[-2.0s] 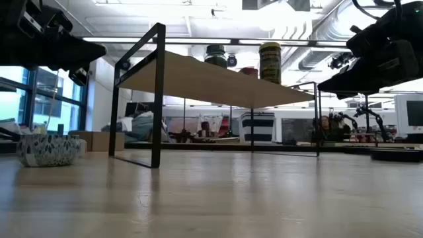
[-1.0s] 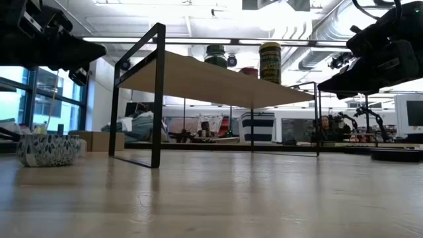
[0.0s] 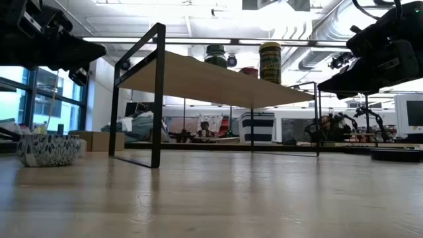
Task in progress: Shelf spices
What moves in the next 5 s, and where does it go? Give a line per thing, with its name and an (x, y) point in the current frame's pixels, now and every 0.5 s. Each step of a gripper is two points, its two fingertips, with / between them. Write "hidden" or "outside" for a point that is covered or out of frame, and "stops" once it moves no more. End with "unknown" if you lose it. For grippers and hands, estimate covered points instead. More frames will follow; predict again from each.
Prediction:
tall spice jar with yellow lid: (270, 65) (270, 65) (270, 65) (270, 65) (270, 65) (270, 65) (270, 65) (270, 65) (268, 65) (258, 67) (256, 67)
green spice bottle: (215, 63) (215, 63) (215, 63) (215, 63) (215, 63) (215, 63) (215, 63) (215, 63) (214, 64) (208, 69) (208, 70)
low rounded tan item: (188, 61) (188, 61) (188, 61) (188, 61) (188, 61) (188, 61) (188, 61) (187, 61) (182, 64) (165, 72) (163, 73)
robot's left gripper: (106, 52)/(106, 52) (106, 52)/(106, 52) (106, 52)/(106, 52) (106, 52)/(106, 52) (110, 27)/(110, 27) (98, 2)/(98, 2) (111, 61)/(111, 61) (117, 72)/(117, 72) (122, 74)/(122, 74) (120, 80)/(120, 80) (130, 75)/(130, 75)
robot's right gripper: (316, 87)/(316, 87) (316, 87)/(316, 87) (316, 0)/(316, 0) outside outside (289, 0)/(289, 0) outside outside outside (309, 16)/(309, 16) (318, 82)/(318, 82)

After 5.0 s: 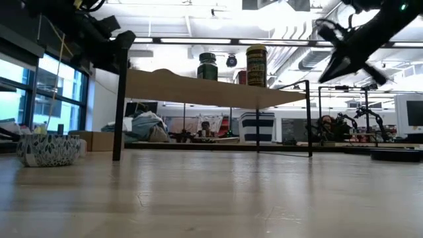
tall spice jar with yellow lid: (256, 67) (254, 67) (252, 66) (251, 65) (254, 58) (265, 51) stops
green spice bottle: (208, 70) (205, 69) (203, 69) (202, 68) (208, 66) (216, 62) stops
low rounded tan item: (163, 73) (160, 72) (155, 72) (150, 71) (146, 73) (150, 70) stops
robot's left gripper: (130, 75)/(130, 75) (112, 73)/(112, 73) (102, 94)/(102, 94) (114, 89)/(114, 89) (128, 92)/(128, 92) (136, 90)/(136, 90) (138, 42)/(140, 40) (151, 29)/(157, 14) (150, 28)/(159, 10) (150, 28)/(159, 10) (143, 32)/(152, 15)
robot's right gripper: (318, 82)/(318, 82) (310, 85)/(310, 85) (299, 87)/(299, 87) (295, 85)/(295, 85) (303, 78)/(303, 78) (317, 74)/(317, 74) (323, 42)/(323, 42) outside (257, 5)/(268, 22) (247, 40)/(267, 46) (264, 54)/(281, 56)

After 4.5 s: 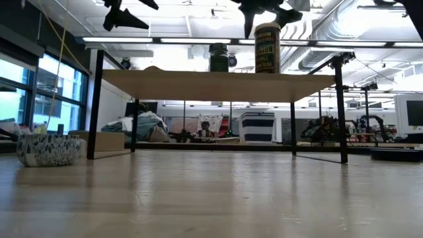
robot's right gripper: (247, 40)/(267, 46) (264, 54)/(281, 56) (260, 56)/(276, 58) (254, 55)/(270, 58) (263, 56)/(279, 57) (253, 55)/(282, 59) (257, 57)/(286, 59) (254, 67)/(283, 68) (252, 69)/(282, 69) (249, 72)/(279, 72) (258, 74)/(275, 74)

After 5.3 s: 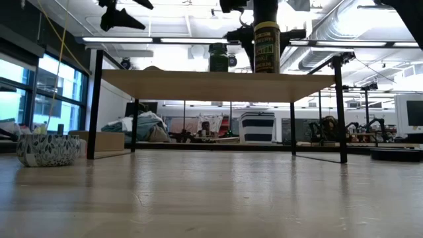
tall spice jar with yellow lid: (267, 50) (267, 50) (267, 50) (267, 50) (267, 50) (267, 50) (267, 50) (267, 50) (265, 51) (308, 12) (401, 35)
robot's left gripper: (146, 27)/(154, 9) (148, 18)/outside (145, 21)/(155, 1) (147, 17)/outside (145, 18)/outside (145, 21)/(156, 3) (156, 29)/(166, 11) (155, 27)/(164, 8) (155, 27)/(164, 8) (155, 28)/(164, 9) (153, 30)/(163, 13)
robot's right gripper: (256, 72)/(273, 72) outside outside outside outside (348, 5)/(371, 25) (256, 16)/(274, 31) (254, 44)/(269, 51) (259, 48)/(272, 53) outside/(295, 3) outside

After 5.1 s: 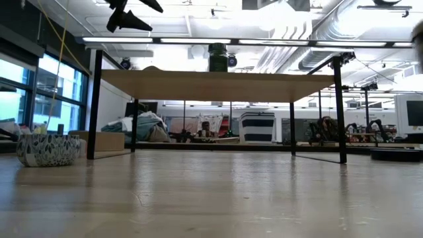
tall spice jar with yellow lid: (421, 43) (415, 97) (419, 117) (420, 122) stops
green spice bottle: (218, 61) (218, 61) (218, 61) (218, 61) (218, 61) (218, 61) (218, 61) (225, 61) (229, 61) stops
robot's left gripper: (153, 30)/(163, 13) (153, 30)/(163, 12) (153, 30)/(163, 12) (153, 30)/(163, 14) (151, 38)/(161, 24) (188, 56)/(195, 40) (202, 67)/(202, 67) (216, 71)/(216, 71) (222, 29)/(222, 29) (186, 37)/(186, 37) (184, 49)/(184, 49)
robot's right gripper: outside (418, 84)/(421, 93) outside (298, 15)/(313, 26) (221, 32)/(241, 49) (236, 9)/(254, 24) outside/(281, 6) outside/(281, 6) outside/(274, 5) (230, 34)/(240, 40) (227, 53)/(235, 60)

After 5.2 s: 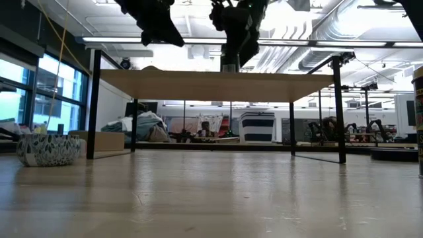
robot's left gripper: (184, 45)/(184, 45) (175, 17)/(175, 17) outside (166, 1)/outside outside outside (159, 2)/outside (164, 62)/(169, 53) (165, 87)/(172, 81) (178, 80)/(186, 74) (171, 83)/(179, 77)
robot's right gripper: (226, 65)/(234, 72) (233, 64)/(237, 67) outside outside outside outside outside outside/(324, 20) (281, 19)/(305, 37) (284, 20)/(302, 37) (284, 21)/(299, 36)

